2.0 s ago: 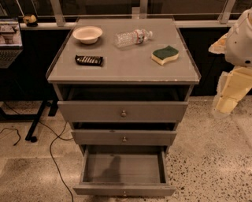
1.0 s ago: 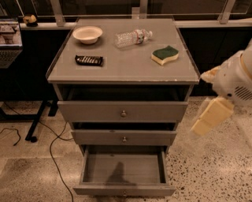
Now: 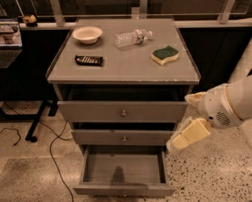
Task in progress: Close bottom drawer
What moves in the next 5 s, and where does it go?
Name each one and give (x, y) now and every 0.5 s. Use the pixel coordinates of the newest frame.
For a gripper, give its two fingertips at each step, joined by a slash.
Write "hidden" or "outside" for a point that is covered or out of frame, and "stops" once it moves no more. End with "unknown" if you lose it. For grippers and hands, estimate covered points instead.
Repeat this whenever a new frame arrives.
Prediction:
robot gripper: (185, 98)/(169, 147) (181, 105)/(166, 159) (176, 123)/(161, 176) (176, 130)/(160, 178) (171, 136)/(158, 172) (165, 144)/(159, 161) (162, 150)/(161, 153) (160, 149)/(159, 153) (160, 152)/(159, 156) (160, 155)/(160, 158) (159, 157)/(158, 160)

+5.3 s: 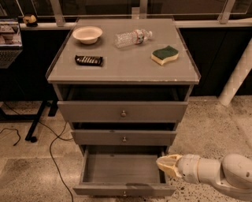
robot gripper: (157, 159)/(157, 162) (159, 166)/(158, 169) (161, 173)/(160, 176) (162, 179)/(161, 181) (161, 181)/(161, 184) (164, 184)/(163, 186) (166, 187)/(165, 189) (167, 190)/(167, 192) (168, 191)/(167, 193) stops

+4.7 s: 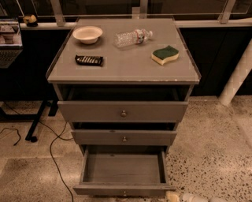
gray wooden drawer: (124, 170) (124, 170) (124, 166) (125, 161) (125, 155) stops
robot gripper: (167, 192)/(166, 195) (166, 192)/(165, 195) (163, 188)/(162, 191) (158, 180)/(157, 182) (154, 170)/(153, 173) (152, 167)/(151, 169) (150, 163)/(149, 165) (152, 169)/(151, 171) (154, 174)/(153, 177) (151, 172)/(151, 174) (150, 171)/(150, 173)

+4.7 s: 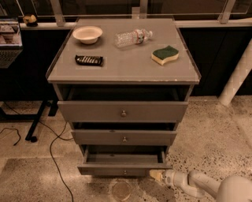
gray wooden drawer: (125, 154) (125, 154) (125, 154) (125, 152) (125, 150) (125, 146) (125, 145) stops
robot gripper: (150, 171)/(150, 173) (150, 170)/(150, 173) (150, 170)/(149, 172) (149, 169)/(148, 171) (148, 165)/(147, 167) (147, 159)/(147, 162) (148, 155)/(147, 157) (150, 154)/(149, 157) (153, 162)/(152, 165) (150, 159)/(150, 161) (150, 157)/(149, 159)

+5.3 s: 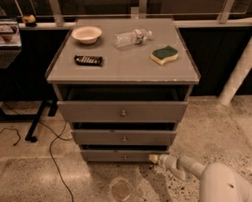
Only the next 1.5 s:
robot gripper: (150, 155)/(149, 158) (150, 155)/(149, 158) (154, 167)/(153, 169) (156, 179)/(156, 181)

